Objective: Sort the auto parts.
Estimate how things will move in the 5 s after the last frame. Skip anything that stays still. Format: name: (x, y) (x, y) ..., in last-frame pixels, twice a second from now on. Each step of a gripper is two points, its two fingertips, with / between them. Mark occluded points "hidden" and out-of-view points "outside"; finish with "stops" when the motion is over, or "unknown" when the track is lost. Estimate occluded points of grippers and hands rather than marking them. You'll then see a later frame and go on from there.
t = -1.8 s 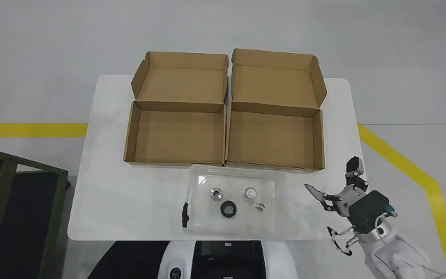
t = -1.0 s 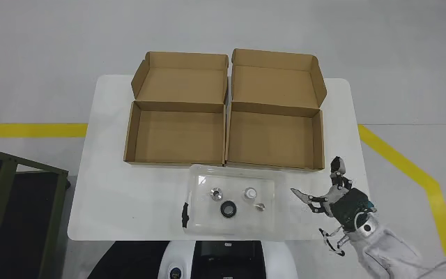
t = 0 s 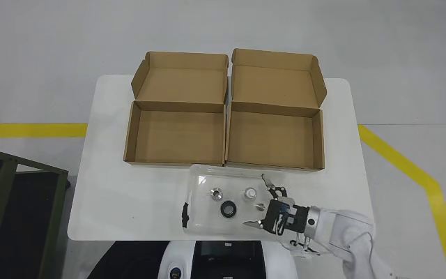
white plastic bottle: (249, 195) (249, 195) (249, 195) (250, 195) (259, 193) (263, 167) (265, 145) (257, 144) (251, 141) (249, 136) (246, 132)
robot's right gripper: (244, 224)/(260, 176) (242, 223)/(254, 178) (241, 212)/(251, 179) (242, 199)/(246, 186) (244, 195)/(250, 179) (238, 183)/(247, 164) (267, 146)/(279, 124) (282, 139)/(295, 118) (240, 145)/(250, 130) (242, 130)/(251, 119) (240, 130)/(249, 121)

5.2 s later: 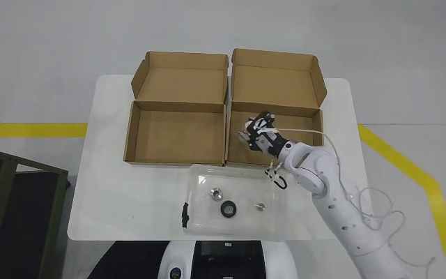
robot's right gripper: (239, 131)/(248, 122) (238, 133)/(247, 125) (233, 141)/(263, 110) (234, 190)/(252, 141) (249, 221)/(259, 172) (259, 225)/(268, 179) (257, 221)/(262, 186) (259, 212)/(261, 195) (252, 205)/(253, 198) (243, 189)/(246, 182) (226, 180)/(230, 171)

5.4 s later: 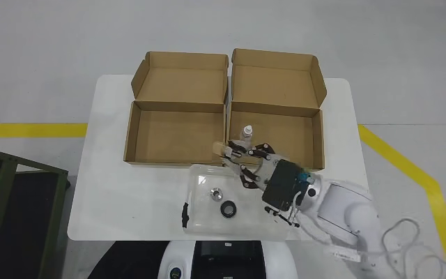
small brush with metal ferrule: (227, 150) (237, 137) (245, 139) (242, 144) (272, 142) hidden hidden hidden (263, 140) stops
robot's right gripper: (222, 153)/(227, 144) (234, 140)/(239, 129) (241, 143)/(246, 131) (240, 146)/(244, 138) (265, 141)/(269, 135) (267, 139)/(271, 134) (262, 143)/(265, 138) (259, 144)/(264, 136) (253, 152)/(276, 117) (242, 200)/(256, 151) (235, 225)/(242, 176)

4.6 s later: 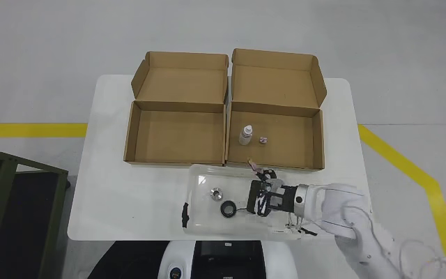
black cylindrical sleeve: (228, 209) (228, 209) (228, 209) (225, 207) (225, 202) (224, 198) (227, 183) (235, 167) (242, 154) (228, 153) (215, 151)
robot's right gripper: (238, 212)/(249, 162) (235, 227)/(241, 178) (229, 232)/(232, 185) (221, 216)/(222, 197) (221, 213)/(223, 194) (219, 209)/(222, 188) (223, 192)/(228, 168) (229, 181)/(235, 149) (243, 168)/(252, 132) (231, 166)/(240, 133) (206, 162)/(215, 140)

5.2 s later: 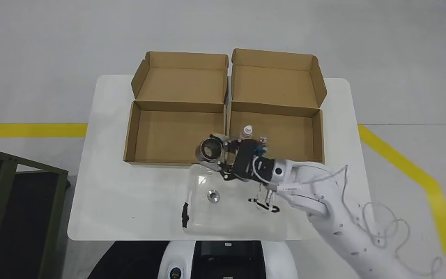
black cylindrical sleeve: (209, 150) (199, 144) (191, 140) (191, 143) hidden hidden hidden (193, 145) stops
robot's right gripper: (201, 159)/(210, 138) (192, 149)/(200, 132) (185, 147)/(192, 132) (181, 148)/(188, 134) (183, 149)/(191, 132) (174, 157)/(192, 117) (181, 187)/(194, 137) (203, 218)/(213, 168) (207, 221)/(214, 174) (208, 212)/(213, 182) (206, 202)/(209, 190)

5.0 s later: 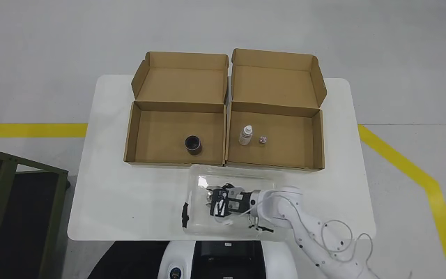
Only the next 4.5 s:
silver splined metal cylinder: (213, 196) (209, 198) (227, 182) (245, 165) (255, 152) (235, 151) (208, 152) (203, 145) (206, 142) hidden
robot's right gripper: (206, 202)/(209, 190) (203, 203)/(206, 189) (207, 193)/(210, 175) (234, 169)/(240, 145) (254, 161)/(261, 134) (231, 156)/(238, 133) (195, 161)/(201, 143) (195, 150)/(201, 137) (199, 143)/(205, 131) (203, 144)/(208, 133)

